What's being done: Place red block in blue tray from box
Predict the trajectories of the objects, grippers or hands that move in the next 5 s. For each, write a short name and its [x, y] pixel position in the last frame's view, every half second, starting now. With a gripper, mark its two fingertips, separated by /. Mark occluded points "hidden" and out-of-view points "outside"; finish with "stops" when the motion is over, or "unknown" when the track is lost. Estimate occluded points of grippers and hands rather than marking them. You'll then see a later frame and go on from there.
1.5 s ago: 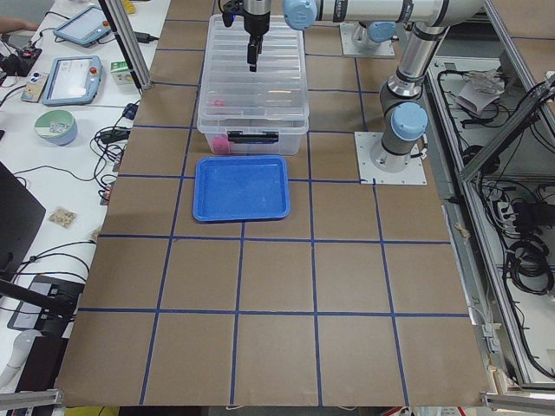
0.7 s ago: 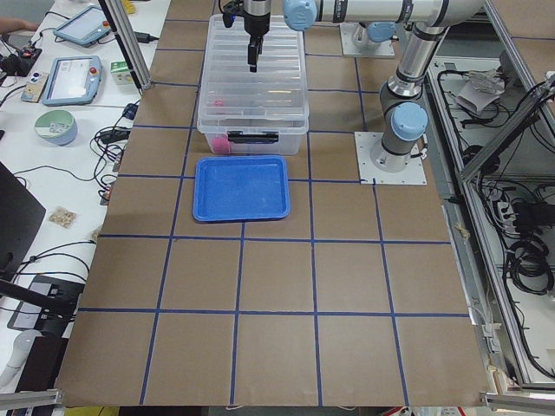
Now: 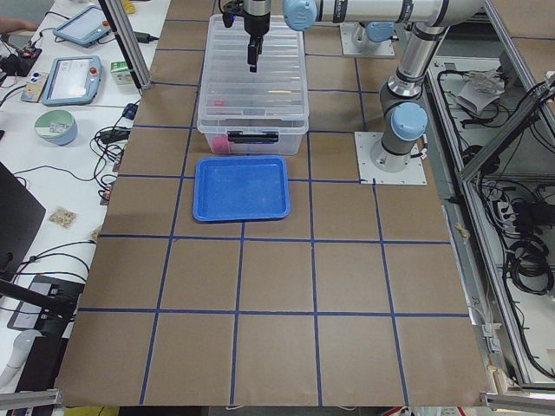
clear plastic box lid: [254, 70] [254, 65] [255, 61] [255, 52] [256, 42] [256, 36] stops
robot's left gripper: [254, 73]/[258, 56] [254, 73]/[258, 56] [253, 73]/[258, 56] [253, 73]/[258, 56] [254, 74]/[258, 57] [254, 87]/[254, 70] [258, 104]/[256, 87] [262, 117]/[258, 100] [265, 126]/[259, 110] [267, 133]/[261, 118] [267, 138]/[262, 122]
robot's right gripper: [260, 4]/outside [259, 22]/[260, 11] [257, 19]/[259, 7] [257, 10]/outside [259, 2]/outside outside outside outside outside outside outside

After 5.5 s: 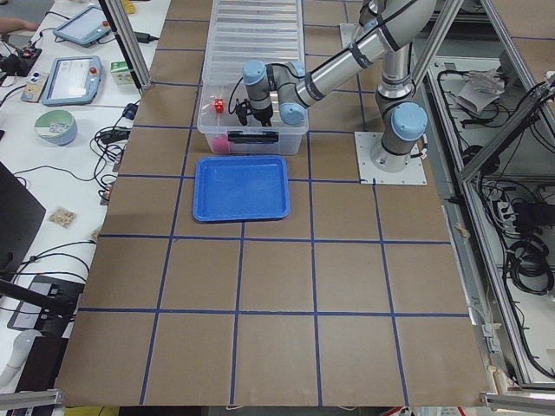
red block: hidden hidden [247, 120] [240, 101] [236, 112] [235, 139] [233, 167] [234, 179] [236, 185] [238, 190] [238, 191]
robot's left gripper: [271, 142]/[266, 128] [268, 139]/[266, 133] [258, 130]/[256, 124] [250, 106]/[249, 99] [246, 105]/[244, 98] [245, 144]/[245, 136] [244, 180]/[245, 172] [245, 189]/[245, 182] [246, 191]/[247, 184] [241, 189]/[242, 174] [236, 159]/[238, 140]

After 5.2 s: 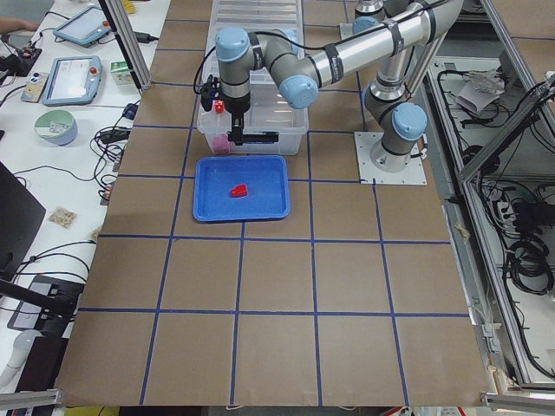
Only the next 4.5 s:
clear plastic box lid: [256, 36] [255, 47] [255, 58] [254, 70] stops
robot's left gripper: [241, 136]/[243, 115] [252, 79]/[256, 62] [256, 73]/[260, 55] stops
robot's right gripper: outside outside [257, 7]/outside [257, 16]/[256, 3] [256, 15]/[255, 2] outside outside stops

